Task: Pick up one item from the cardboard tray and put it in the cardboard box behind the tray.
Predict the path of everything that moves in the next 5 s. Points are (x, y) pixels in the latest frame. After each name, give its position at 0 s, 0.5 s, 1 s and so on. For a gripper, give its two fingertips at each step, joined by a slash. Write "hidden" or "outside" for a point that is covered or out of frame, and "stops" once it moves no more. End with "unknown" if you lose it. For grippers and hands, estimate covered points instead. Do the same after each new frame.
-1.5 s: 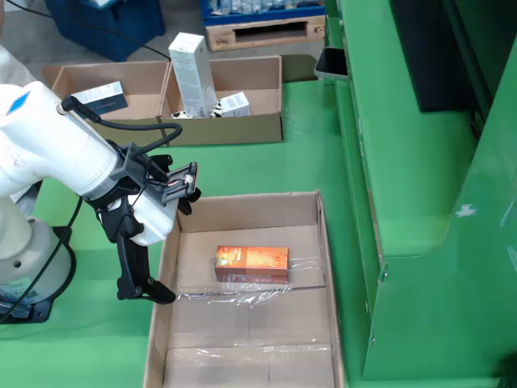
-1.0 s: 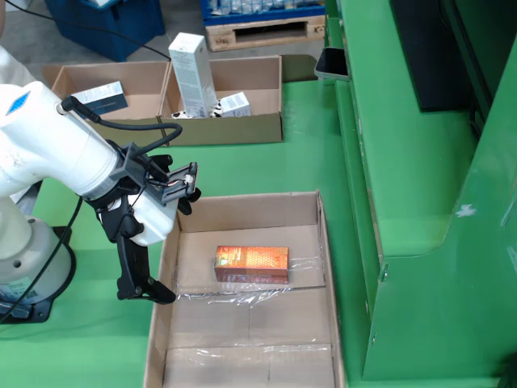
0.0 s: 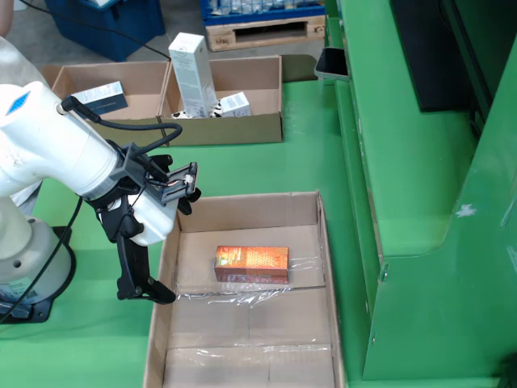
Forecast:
robot's right gripper: (187, 208)/(178, 285) (187, 208)/(178, 285) (187, 208)/(178, 285) (187, 208)/(178, 285) (188, 204)/(180, 281) (191, 192)/(186, 265) (193, 172)/(195, 238) (207, 161)/(211, 226) (217, 177)/(220, 240) (291, 187)/(298, 239) (322, 219)/(314, 272)

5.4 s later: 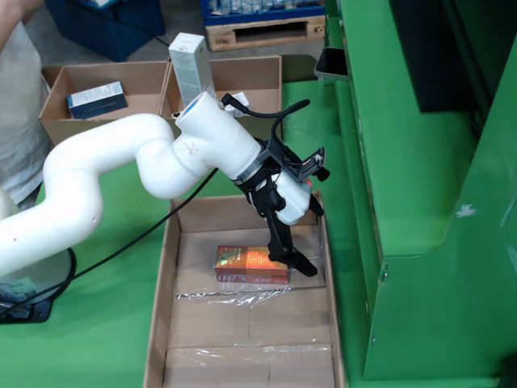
robot's right gripper: (318, 210)/(315, 265) (319, 214)/(315, 269) (319, 214)/(315, 269) (319, 214)/(315, 269) (315, 224)/(307, 282) (300, 211)/(293, 273) (291, 195)/(286, 260) (298, 211)/(291, 273) (309, 232)/(307, 286) (304, 259)/(297, 310) (299, 235)/(287, 293)

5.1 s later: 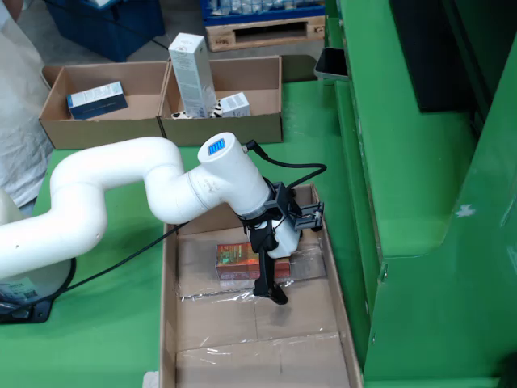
shiny orange-red carton: (253, 260) (253, 259) (253, 259) (253, 259) (253, 259) (252, 256) (249, 255) (241, 248) (231, 238) (226, 233) (226, 233)
large shallow cardboard tray: (254, 295) (255, 294) (255, 294) (255, 294) (255, 294) (255, 290) (254, 288) (248, 284) (239, 279) stops
robot's right gripper: (297, 231)/(286, 290) (295, 228)/(285, 288) (295, 228)/(285, 288) (295, 228)/(285, 288) (295, 228)/(285, 288) (288, 223)/(271, 284) (264, 208)/(242, 270) (238, 196)/(211, 255) (224, 183)/(192, 239) stops

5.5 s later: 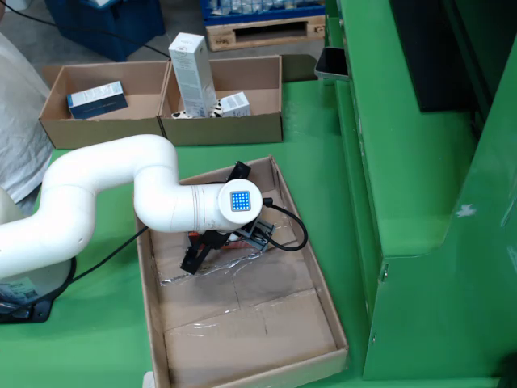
shiny orange-red carton: (226, 233) (229, 229) (231, 226) (231, 226) (231, 225) (232, 220) (237, 211) (232, 205) (223, 199) (219, 196) (218, 195)
robot's right gripper: (219, 189)/(195, 233) (214, 198)/(200, 224) (213, 199)/(201, 221) (213, 199)/(201, 221) (213, 199)/(201, 221) (211, 195)/(199, 217) (222, 182)/(211, 206) (215, 173)/(206, 198) (198, 176)/(190, 202) (191, 173)/(183, 200) (191, 173)/(186, 201)

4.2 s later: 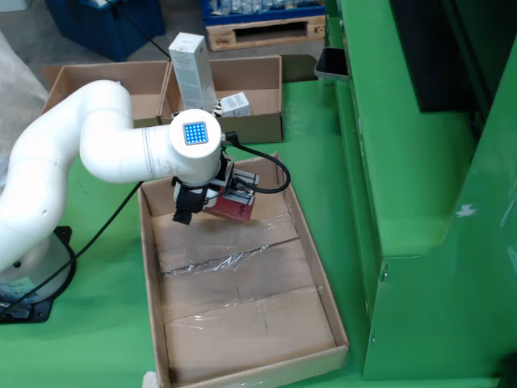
shiny orange-red carton: (219, 197) (218, 196) (216, 198) (209, 208) (203, 217) (203, 217) (203, 217) (203, 217) (203, 217) (197, 225) (189, 233)
robot's right gripper: (194, 173)/(186, 199) (193, 172)/(186, 198) (186, 181)/(183, 208) (174, 197)/(173, 223) (177, 197)/(177, 224) (178, 197)/(177, 224) (178, 197)/(177, 224) (178, 197)/(177, 224) (178, 197)/(177, 224) (176, 200)/(175, 226) (158, 219)/(156, 245)

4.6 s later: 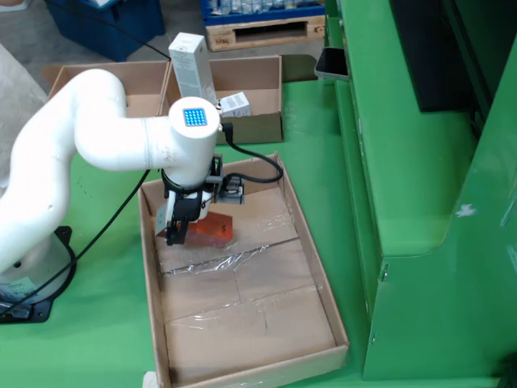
shiny orange-red carton: (195, 227) (187, 235) (179, 242) (171, 250) (185, 237) (200, 224) (209, 207) (214, 189) (215, 184) stops
large shallow cardboard tray: (238, 274) (231, 275) (224, 275) (217, 276) stops
robot's right gripper: (173, 204)/(171, 230) (154, 223)/(151, 248) (134, 232)/(131, 257) (144, 235)/(142, 260) (160, 228)/(161, 253) (174, 215)/(176, 240) (183, 200)/(188, 226) (188, 184)/(195, 210) (189, 179)/(196, 205) stops

